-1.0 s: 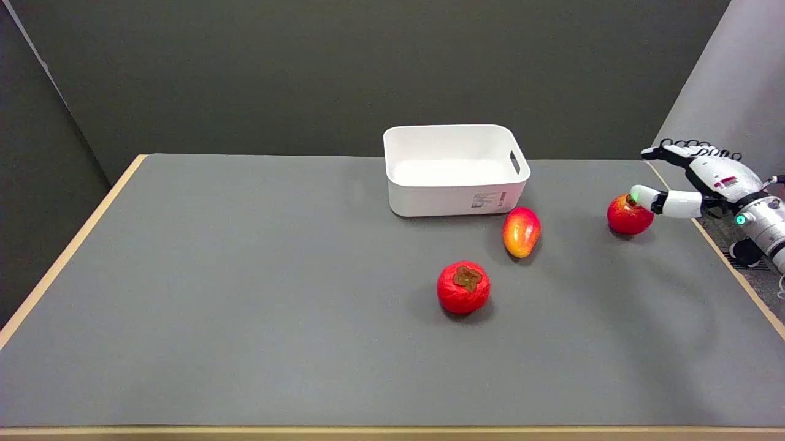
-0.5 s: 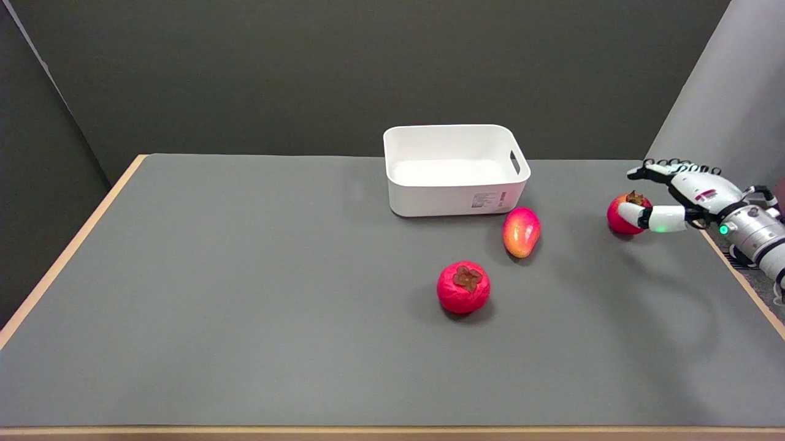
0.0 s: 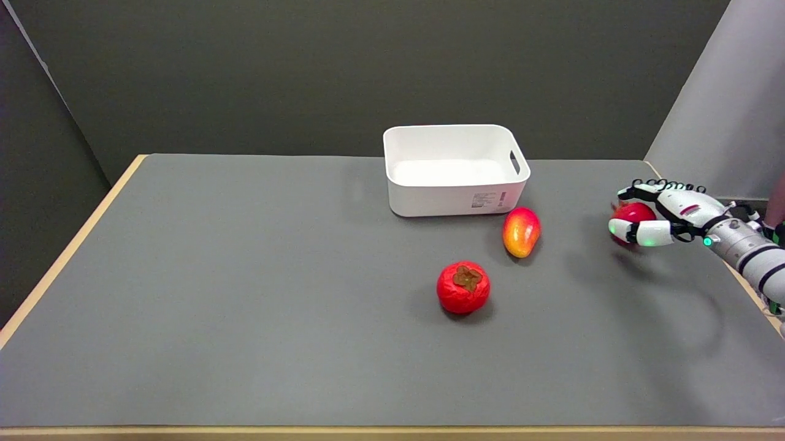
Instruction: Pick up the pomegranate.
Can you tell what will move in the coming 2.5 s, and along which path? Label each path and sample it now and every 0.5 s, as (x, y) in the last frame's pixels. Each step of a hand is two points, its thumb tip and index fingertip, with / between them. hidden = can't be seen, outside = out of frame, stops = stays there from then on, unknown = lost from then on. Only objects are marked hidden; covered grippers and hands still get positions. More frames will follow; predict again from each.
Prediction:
red pomegranate: (633, 224) (606, 216) (610, 217) (608, 223) (599, 205) (583, 152)
white robot hand: (611, 225)/(619, 195) (589, 223)/(595, 191) (589, 227)/(586, 191) (579, 240)/(595, 203) (570, 223)/(586, 183) (552, 176)/(569, 128)

